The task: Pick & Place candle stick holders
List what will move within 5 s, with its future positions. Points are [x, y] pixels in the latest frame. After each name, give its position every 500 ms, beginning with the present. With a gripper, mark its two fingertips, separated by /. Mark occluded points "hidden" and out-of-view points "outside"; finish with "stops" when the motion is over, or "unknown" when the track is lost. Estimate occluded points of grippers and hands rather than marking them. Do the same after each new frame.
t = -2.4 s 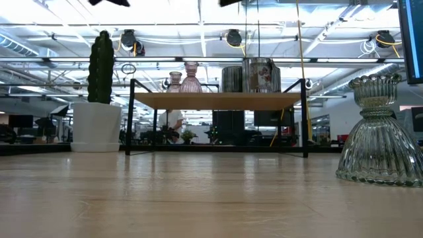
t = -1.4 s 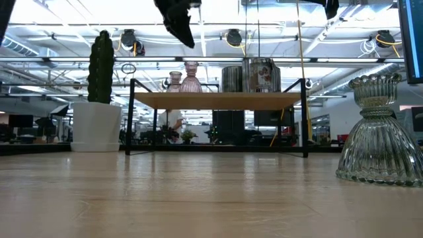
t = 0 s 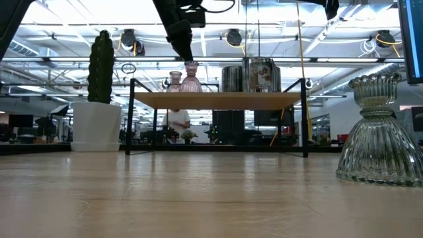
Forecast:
robot's left gripper: [193, 66]/[193, 65] [192, 68]/[192, 67] [193, 71]/[193, 70] [195, 71]/[195, 71] [199, 70]/[199, 70] [197, 71]/[197, 71] [195, 63]/[195, 63] [195, 52]/[194, 52] [195, 52]/[194, 50] [196, 67]/[194, 67] [194, 71]/[193, 71]

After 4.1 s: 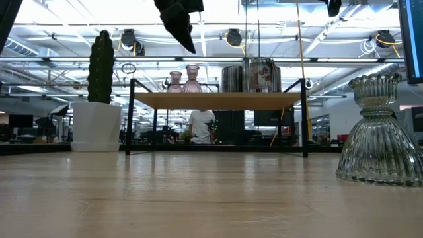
robot's left gripper: [195, 53]/[194, 52] [195, 67]/[194, 68] [194, 73]/[193, 73] [194, 74]/[194, 74] [197, 73]/[197, 73] [196, 73]/[196, 73] [198, 72]/[197, 72] [195, 72]/[195, 73] [198, 60]/[198, 62] [202, 16]/[202, 11] outside
robot's right gripper: outside outside outside outside outside outside outside outside outside outside [301, 10]/[301, 10]

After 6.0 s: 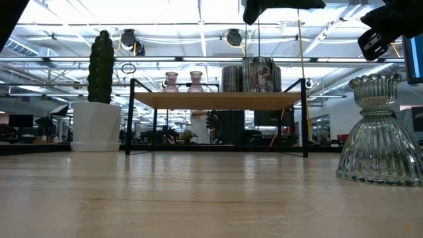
pale green glass candle holder: [380, 130] [380, 130] [380, 130] [380, 130] [378, 130] [371, 129] [346, 111] [263, 43] [217, 45] [181, 50] [185, 69]
robot's left gripper: outside [342, 35]/[371, 3] [338, 60]/[367, 34] [342, 78]/[374, 53] [346, 100]/[380, 76] [354, 93]/[361, 89] [341, 81]/[344, 79] [253, 1]/outside [196, 3]/[197, 2] [184, 34]/[185, 33] [187, 57]/[188, 56]

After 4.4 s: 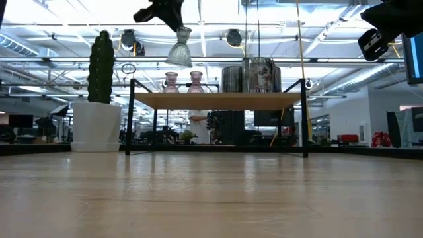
pale green glass candle holder: [180, 48] [184, 68] [186, 71] [186, 74] [186, 77] [185, 77] stops
robot's left gripper: [183, 33]/[184, 32] [187, 54]/[188, 53] [188, 58]/[188, 58] [187, 59]/[188, 59] [188, 64]/[189, 63] [185, 66]/[187, 65] [183, 66]/[186, 65] [182, 67]/[187, 64] [177, 68]/[187, 64] stops

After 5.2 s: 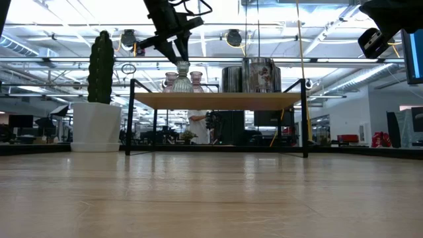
robot's left gripper: [180, 66]/[188, 63] [172, 19]/[179, 11] outside outside outside [96, 12]/outside [88, 30]/[82, 18] [92, 40]/[85, 29] [92, 47]/[85, 36] [93, 47]/[86, 38] [97, 52]/[90, 43]
robot's right gripper: outside outside outside [359, 3]/[359, 3] [359, 3]/[359, 3] [359, 3]/[359, 3] [359, 2]/[359, 2] outside [362, 19]/[362, 19] [375, 17]/[375, 17] [359, 27]/[359, 27]

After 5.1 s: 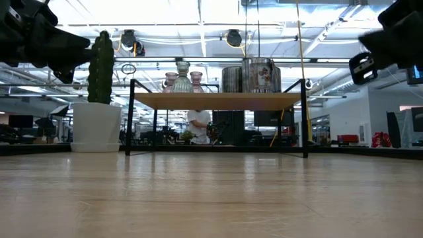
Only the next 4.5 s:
robot's right gripper: [359, 35]/[359, 35] [368, 38]/[368, 38] [358, 55]/[358, 55] stops

